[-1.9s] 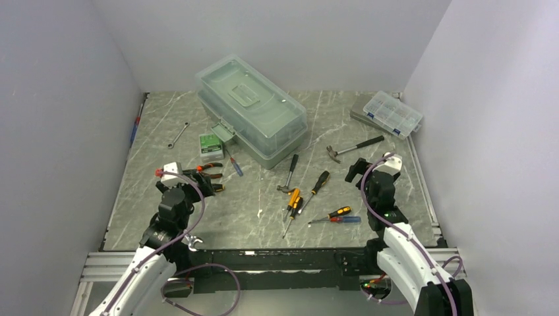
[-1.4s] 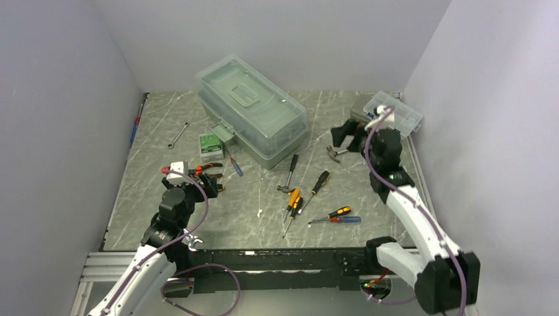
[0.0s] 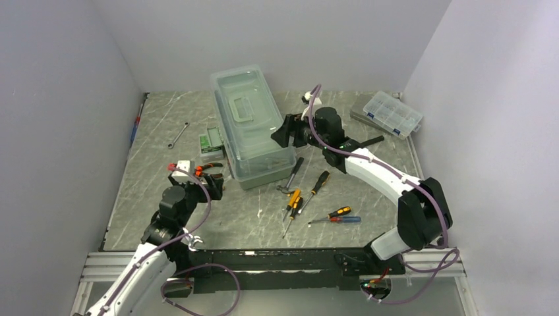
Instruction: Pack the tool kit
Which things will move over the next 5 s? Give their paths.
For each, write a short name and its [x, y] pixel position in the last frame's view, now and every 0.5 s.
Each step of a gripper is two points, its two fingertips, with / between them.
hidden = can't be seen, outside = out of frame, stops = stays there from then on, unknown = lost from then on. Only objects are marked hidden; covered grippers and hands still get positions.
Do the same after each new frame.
robot's left gripper: [199, 178]/[222, 178] [197, 157]/[220, 154] [179, 158]/[204, 152] [176, 161]/[202, 156] [179, 159]/[204, 154] [181, 131]/[200, 121] [188, 115]/[203, 101] [203, 123]/[216, 109] [214, 123]/[227, 114] [230, 128]/[243, 122] [218, 129]/[231, 121]
robot's right gripper: [271, 136]/[287, 133] [259, 109]/[278, 107] [221, 115]/[241, 115] [218, 111]/[238, 112] [213, 108]/[229, 113] [214, 102]/[224, 110] [225, 98]/[240, 103] [261, 94]/[281, 97] [259, 113]/[271, 114] [275, 119]/[286, 120] [267, 110]/[282, 111]

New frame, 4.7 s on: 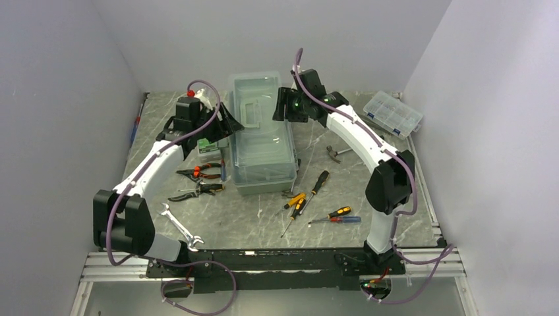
green toolbox with clear lid: [262, 134] [262, 134] [262, 134] [261, 133] [253, 133] [251, 132] [251, 132] [251, 132] [253, 133] [253, 137] [253, 138]
robot's left gripper: [229, 133]/[243, 127] [212, 126]/[224, 118] [208, 125]/[219, 117] [209, 129]/[220, 121] [215, 130]/[223, 123] [213, 120]/[220, 114] [215, 113]/[222, 106] [222, 111]/[227, 105] [234, 107]/[234, 107] [245, 109]/[245, 109] [249, 110]/[256, 104]
robot's right gripper: [273, 119]/[287, 119] [255, 108]/[268, 109] [234, 113]/[247, 115] [233, 113]/[246, 116] [222, 113]/[232, 117] [219, 116]/[228, 121] [219, 116]/[227, 121] [219, 116]/[227, 121] [221, 113]/[232, 120] [258, 100]/[273, 107] [256, 107]/[270, 116]

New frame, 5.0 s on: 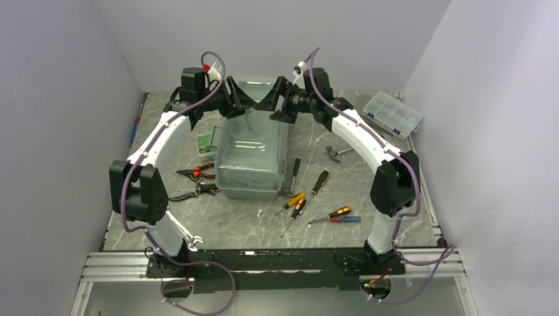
green toolbox with clear lid: [253, 138] [253, 138] [253, 138] [253, 138] [252, 137] [252, 136] [253, 134] [256, 132] [264, 130] [270, 130] [270, 130]
robot's left gripper: [250, 110]/[257, 104] [251, 110]/[258, 104] [257, 108]/[264, 102] [216, 101]/[224, 95] [194, 128]/[202, 119] [195, 132]/[203, 123] [198, 139]/[205, 129] [207, 141]/[214, 133] [212, 135]/[212, 135] [209, 138]/[215, 132] [216, 137]/[227, 131]
robot's right gripper: [256, 108]/[270, 117] [257, 113]/[266, 121] [256, 114]/[265, 121] [253, 116]/[258, 120] [254, 119]/[255, 120] [257, 117]/[258, 117] [265, 113]/[266, 114] [268, 112]/[269, 113] [286, 112]/[287, 113] [299, 115]/[299, 116] [298, 115]/[299, 115]

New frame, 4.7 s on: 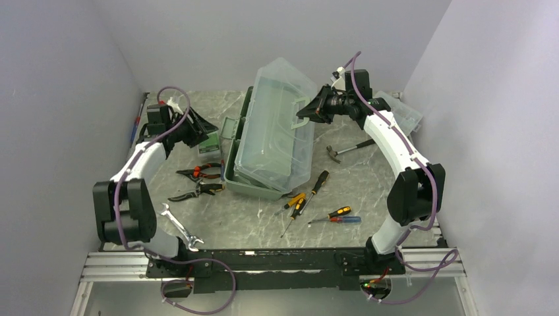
green toolbox with clear lid: [270, 130] [270, 130] [269, 129] [279, 130] [285, 131] [286, 133] [286, 135] [286, 135] [286, 135] [286, 135] [283, 130]
robot's left gripper: [209, 136]/[217, 128] [220, 147]/[232, 142] [229, 160]/[230, 160] [227, 163]/[228, 163] stops
robot's right gripper: [298, 115]/[299, 115] [298, 115]/[299, 115] [299, 114]/[300, 115] [329, 123]/[329, 123] [339, 128]/[351, 139] [350, 147]/[362, 159] [352, 150]/[365, 162] [360, 152]/[373, 164] [343, 125]/[356, 130] [347, 139]/[355, 141] [347, 137]/[348, 137]

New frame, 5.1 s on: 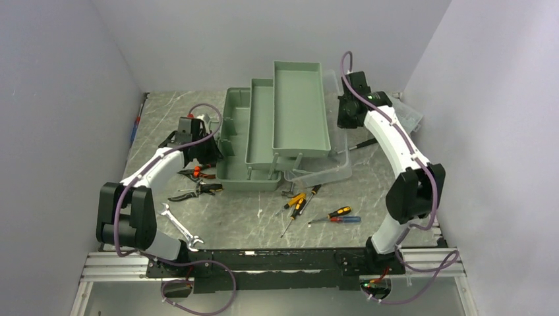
green toolbox with clear lid: [282, 128] [272, 118] [265, 115] [264, 115] [263, 116] [263, 117] [267, 119] stops
robot's left gripper: [224, 158]/[224, 158] [215, 150]/[215, 150] [210, 149]/[210, 149] [207, 149]/[207, 149] [210, 152]/[210, 152] [210, 155]/[210, 155] [214, 156]/[214, 156] [215, 156]/[217, 155] [213, 153]/[220, 149] [213, 155]/[220, 151] [214, 155]/[218, 153]
robot's right gripper: [342, 127]/[343, 127] [326, 110]/[327, 110] [317, 108]/[318, 108] [312, 111]/[313, 112] [312, 119]/[313, 119] [303, 116]/[313, 118] [334, 110]/[348, 116] [322, 164]/[333, 168] [296, 180]/[309, 184] [287, 183]/[297, 185] [294, 188]/[294, 188]

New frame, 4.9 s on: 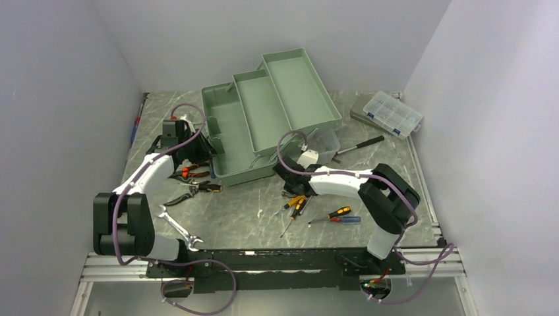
small claw hammer: [293, 178] [295, 192] [296, 189] [298, 182] [292, 166] [262, 134] [236, 123] [240, 135] [243, 147] stops
robot's left gripper: [214, 155]/[218, 153] [217, 154]/[218, 154] [219, 152]/[220, 152] [220, 152]/[231, 146] [208, 147]/[221, 140] [205, 155]/[218, 151] [186, 164]/[200, 155] [180, 177]/[197, 162] [192, 201]/[206, 182] [199, 199]/[210, 180] [206, 194]/[209, 185]
robot's right gripper: [293, 187]/[294, 187] [292, 199]/[293, 199] [294, 197]/[294, 197] [292, 190]/[292, 190] [310, 172]/[311, 173] [291, 122]/[292, 122] [238, 132]/[238, 132] [238, 143]/[242, 142] [239, 142]/[246, 139] [266, 126]/[274, 124] [291, 131]/[298, 129]

